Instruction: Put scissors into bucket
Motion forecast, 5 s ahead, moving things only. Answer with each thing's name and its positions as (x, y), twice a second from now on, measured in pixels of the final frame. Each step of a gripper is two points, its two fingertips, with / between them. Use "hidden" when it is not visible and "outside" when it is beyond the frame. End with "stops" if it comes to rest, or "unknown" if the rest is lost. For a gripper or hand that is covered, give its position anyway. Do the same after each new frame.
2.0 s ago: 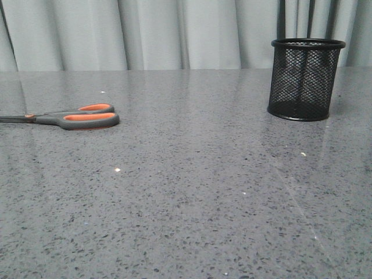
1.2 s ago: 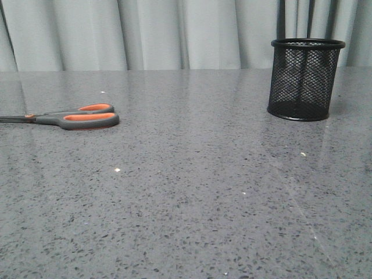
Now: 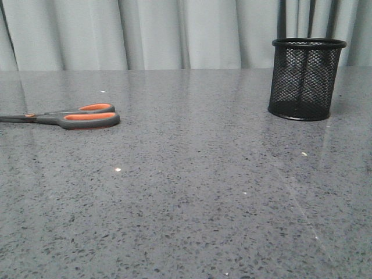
grey and orange scissors: (60, 118) (60, 118) (60, 118) (60, 118) (60, 118) (60, 118) (60, 118) (61, 111) (62, 78) hidden hidden
robot's left gripper: outside outside (31, 45)/(22, 65) (19, 76)/(2, 90) (29, 96)/(11, 108) (39, 111)/(23, 124) (42, 113)/(28, 125) (40, 116)/(34, 122) (40, 50)/(36, 56) outside outside

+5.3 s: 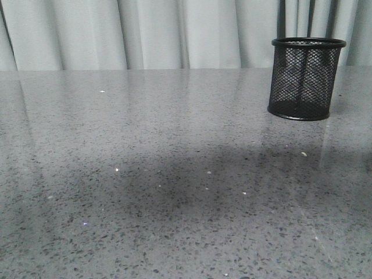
grey and orange scissors: hidden hidden hidden hidden (320, 15) (328, 33) (323, 42) (323, 44) stops
robot's right gripper: outside outside outside outside outside outside (337, 5)/(345, 7) outside outside stops

